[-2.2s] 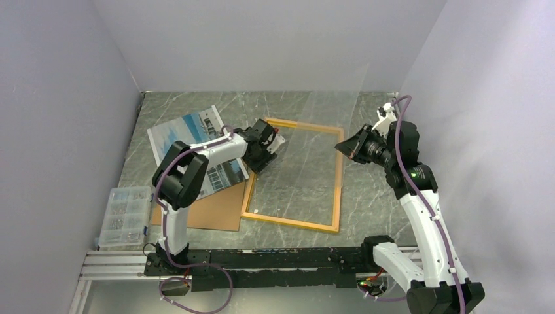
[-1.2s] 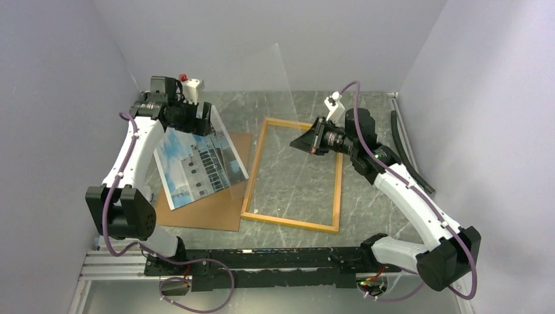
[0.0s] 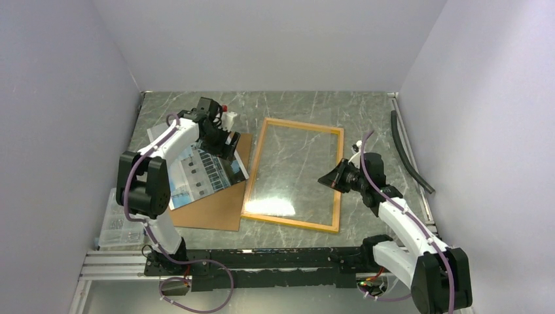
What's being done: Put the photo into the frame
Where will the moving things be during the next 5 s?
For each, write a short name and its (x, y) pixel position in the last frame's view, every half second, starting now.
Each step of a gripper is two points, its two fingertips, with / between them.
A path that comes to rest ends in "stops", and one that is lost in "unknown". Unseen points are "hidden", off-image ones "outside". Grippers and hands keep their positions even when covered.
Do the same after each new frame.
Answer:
robot's left gripper: (215, 154)/(232, 161) (216, 157)/(233, 164) (217, 156)/(234, 164) (216, 156)/(234, 164) (217, 156)/(234, 163) (223, 158)/(239, 167) (227, 161)/(241, 169) (233, 158)/(246, 166) (235, 162)/(247, 170) stops
robot's right gripper: (320, 180)/(320, 180) (322, 183)/(322, 183) (323, 188)/(323, 188) (324, 188)/(325, 188) (325, 191)/(325, 191) (324, 190)/(324, 190) (324, 186)/(324, 186) stops

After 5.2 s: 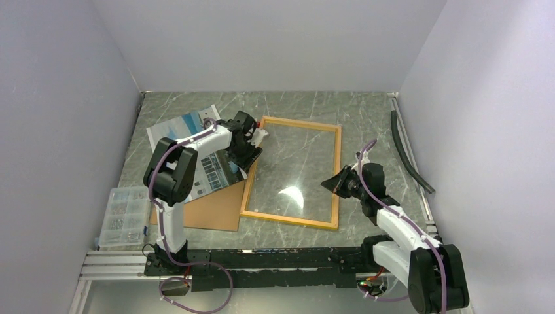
robot's left gripper: (238, 164)/(248, 172) (238, 164)/(248, 172) (238, 164)/(247, 171) (235, 163)/(244, 169) (233, 162)/(243, 169) (231, 159)/(241, 166) (208, 143)/(224, 150) (135, 158)/(155, 160) (139, 170)/(157, 172) (147, 166)/(164, 169) (148, 166)/(164, 169)
robot's right gripper: (322, 183)/(323, 183) (323, 184)/(323, 184) (321, 181)/(326, 184) (319, 178)/(334, 183) (319, 180)/(336, 185) (319, 176)/(337, 181) (300, 171)/(318, 173) (229, 166)/(247, 163) (228, 174)/(246, 171) (231, 177)/(248, 174) (226, 178)/(242, 178)

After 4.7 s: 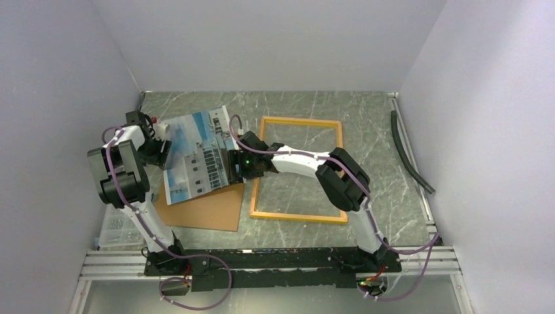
printed photo: (199, 154) (200, 154) (200, 154) (202, 154) (217, 138) (285, 64) (312, 139) (301, 152) (295, 163) (300, 167) (303, 168)
robot's left gripper: (147, 166)/(164, 169) (148, 165)/(165, 169) (149, 165)/(165, 169) (150, 165)/(166, 168) (152, 161)/(170, 164) (148, 153)/(167, 155) (152, 155)/(170, 157) stops
robot's right gripper: (229, 180)/(246, 178) (223, 170)/(237, 172) (225, 165)/(235, 169) (236, 173)/(240, 174) (247, 162)/(247, 161) (305, 117)/(306, 117) (283, 159)/(283, 159) (274, 192)/(275, 192) stops

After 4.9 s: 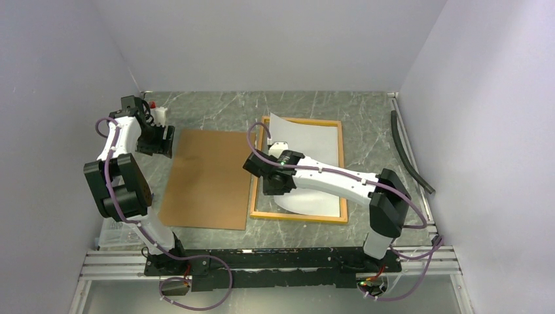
brown backing board: (211, 178) (211, 178) (211, 178) (211, 178) (211, 178) (211, 178) (211, 175) (209, 169) (206, 163) (213, 165) (236, 120)
robot's left gripper: (153, 154)/(172, 156) (153, 154)/(172, 156) (153, 154)/(172, 157) (145, 156)/(164, 158) (149, 173)/(167, 176) (153, 174)/(170, 177) (156, 172)/(171, 176) (155, 168)/(169, 171) (168, 168)/(180, 171) (169, 161)/(184, 164) (187, 129)/(202, 149)
robot's right gripper: (274, 191)/(274, 191) (266, 193)/(269, 192) (258, 195)/(275, 193) (221, 179)/(241, 176) (232, 180)/(251, 179) (231, 180)/(252, 181) (232, 171)/(251, 178) (230, 165)/(243, 175) (208, 158)/(215, 165) (230, 170)/(230, 171) (244, 127)/(244, 128)

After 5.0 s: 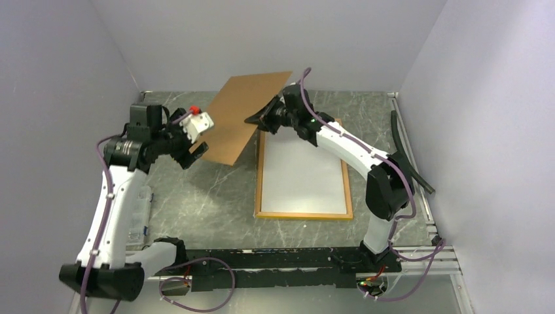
brown backing board: (238, 115) (224, 119) (211, 124) (205, 125) (200, 128) (194, 140) (198, 150) (206, 154) (199, 157) (192, 153) (196, 134)
robot's left gripper: (188, 133)/(202, 154) (185, 137)/(196, 162) (192, 139)/(199, 163) (192, 158)/(194, 182) (195, 148)/(199, 163) (196, 154)/(196, 154) (199, 161)/(199, 161) (199, 166)/(199, 166) (199, 169)/(199, 169) (196, 164)/(197, 165) (182, 131)/(195, 160)
robot's right gripper: (245, 121)/(245, 121) (235, 120)/(236, 120) (227, 125)/(228, 126) (227, 124)/(227, 125) (218, 129)/(219, 130) (212, 123)/(220, 142) (238, 147)/(251, 145) (256, 166)/(263, 137) (242, 167)/(244, 144) (233, 158)/(233, 156) (230, 144)/(230, 143)

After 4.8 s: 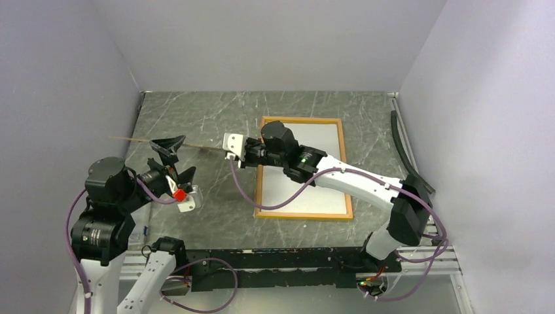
printed photo: (304, 167) (304, 167) (304, 167) (304, 167) (304, 167) (304, 167) (303, 168) (303, 168) (303, 168) (295, 169) (287, 170)
brown backing board: (184, 144) (222, 112) (261, 129) (299, 146) (307, 156) (308, 158) (306, 158) (304, 159) (303, 159) (294, 161) (285, 164)
wooden picture frame: (304, 167) (304, 167) (304, 167) (304, 167) (304, 167) (304, 167) (303, 168) (303, 168) (303, 168) (295, 169) (287, 170)
robot's left gripper: (186, 136)/(196, 165) (168, 104)/(191, 132) (166, 101)/(191, 115) (179, 125)/(199, 134) (197, 137)/(214, 146) (199, 140)/(215, 150) (201, 141)/(216, 151) (201, 141)/(216, 151) (201, 141)/(216, 151) (201, 141)/(216, 152) (213, 163)/(226, 173)
robot's right gripper: (229, 151)/(229, 151) (248, 113)/(248, 113) (286, 111)/(287, 111) (335, 125)/(335, 125) (336, 142)/(336, 142) (336, 139)/(336, 139) (333, 138)/(333, 139) (330, 139)/(330, 139) (328, 138)/(328, 138) (321, 142)/(321, 142) (311, 148)/(312, 148)

